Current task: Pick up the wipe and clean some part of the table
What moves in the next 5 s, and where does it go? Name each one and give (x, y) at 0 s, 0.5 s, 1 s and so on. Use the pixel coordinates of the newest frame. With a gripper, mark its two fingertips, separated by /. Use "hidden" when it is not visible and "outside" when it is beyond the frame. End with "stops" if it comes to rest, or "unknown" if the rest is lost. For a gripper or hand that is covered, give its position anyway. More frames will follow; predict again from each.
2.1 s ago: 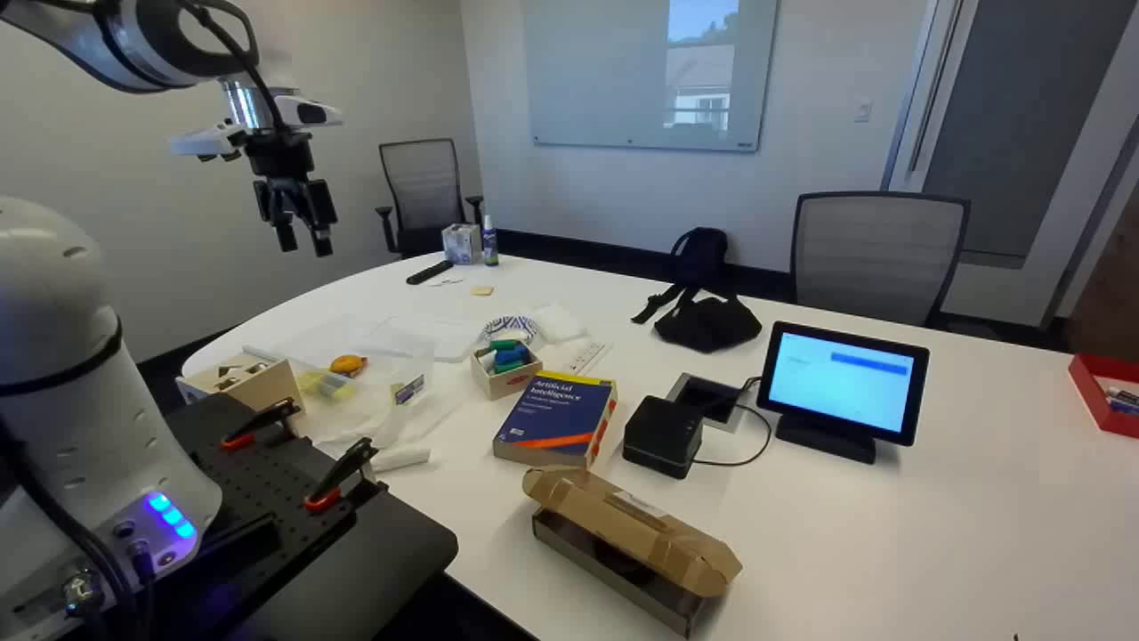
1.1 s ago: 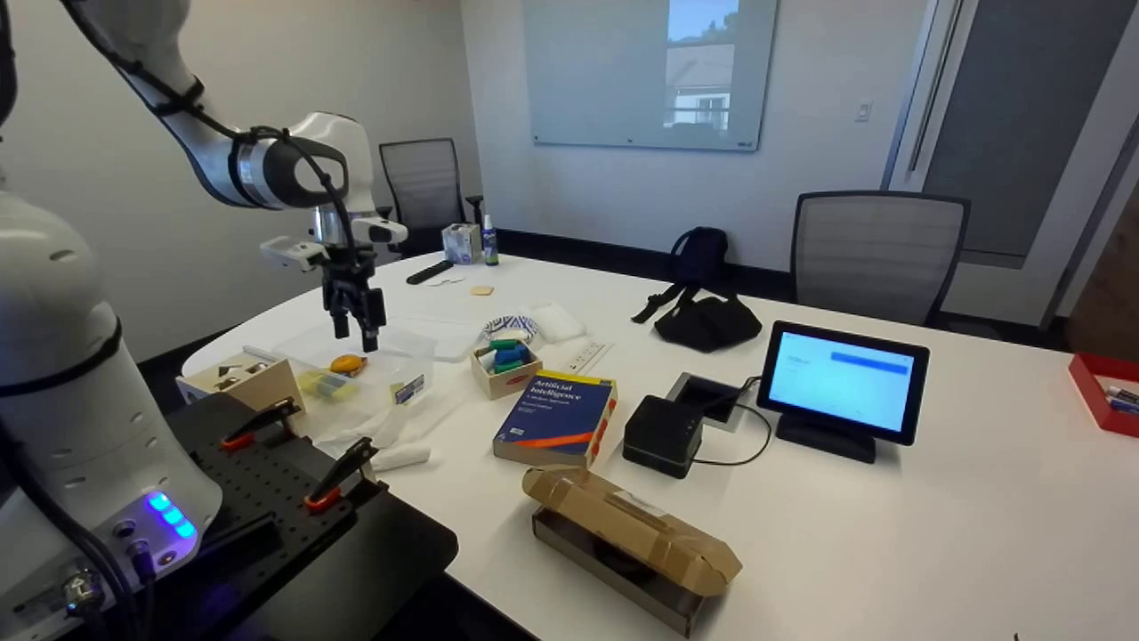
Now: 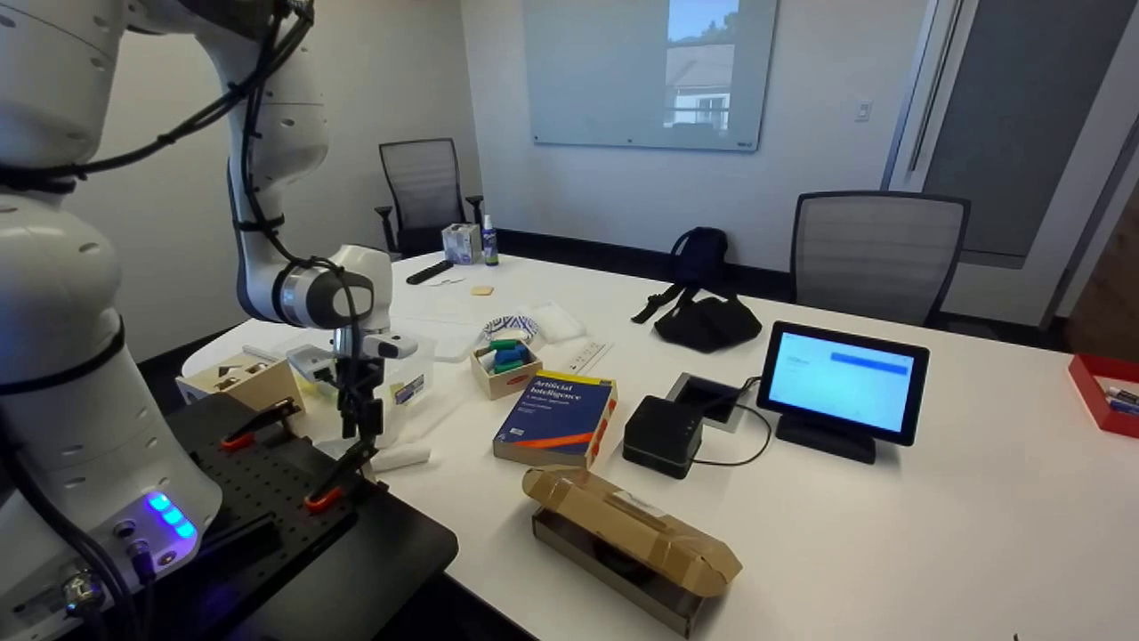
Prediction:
white wipe: (376, 456) (376, 456) (376, 456) (379, 443) (411, 418) (428, 418) (446, 417) (424, 408) (439, 406) (459, 426) (424, 438)
gripper: (369, 454)/(351, 437) (374, 460)/(359, 442) (370, 472)/(363, 463) (379, 456)/(378, 454) (411, 424)/(410, 422) (440, 418)/(439, 416) (462, 417)/(461, 415) (425, 413)/(423, 412) (442, 402)/(441, 401) (467, 426)/(466, 424) (424, 441)/(423, 440)

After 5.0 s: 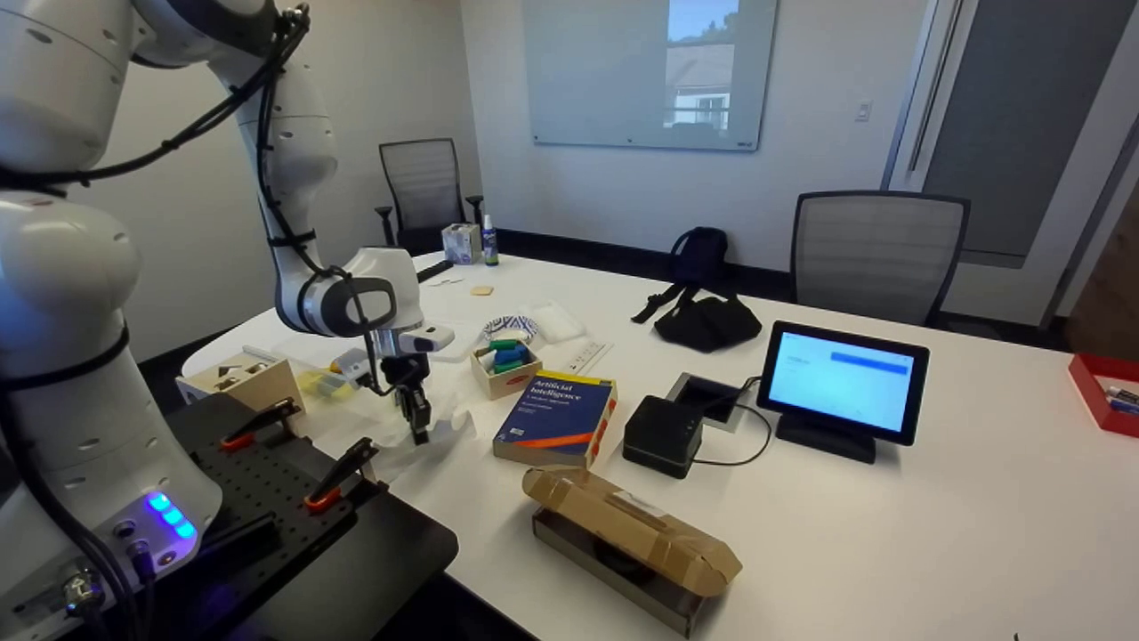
white wipe: (424, 438) (403, 428) (435, 436) (440, 461) (396, 452) (409, 459) (441, 480) (450, 496) (430, 486) (418, 468) (428, 473)
gripper: (424, 441)/(423, 440) (403, 429)/(402, 427) (444, 435)/(443, 434) (444, 464)/(443, 462) (389, 462)/(388, 460) (408, 457)/(407, 455) (444, 486)/(444, 484) (460, 506)/(460, 504) (428, 498)/(428, 496) (400, 466)/(399, 464) (434, 469)/(434, 468)

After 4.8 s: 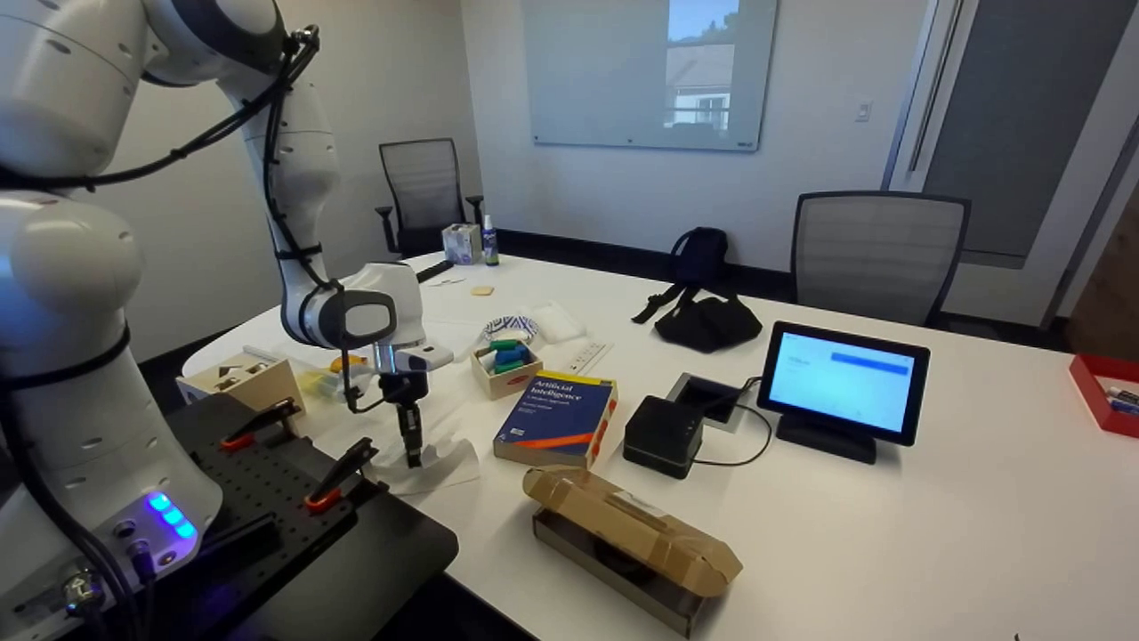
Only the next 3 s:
white wipe: (424, 465) (436, 486) (427, 489) (387, 464) (367, 450) (375, 455) (377, 458)
gripper: (417, 464)/(417, 462) (450, 486)/(449, 484) (422, 493)/(422, 491) (370, 457)/(369, 455) (350, 452)/(347, 442) (362, 437)/(354, 410) (366, 403)/(356, 377)

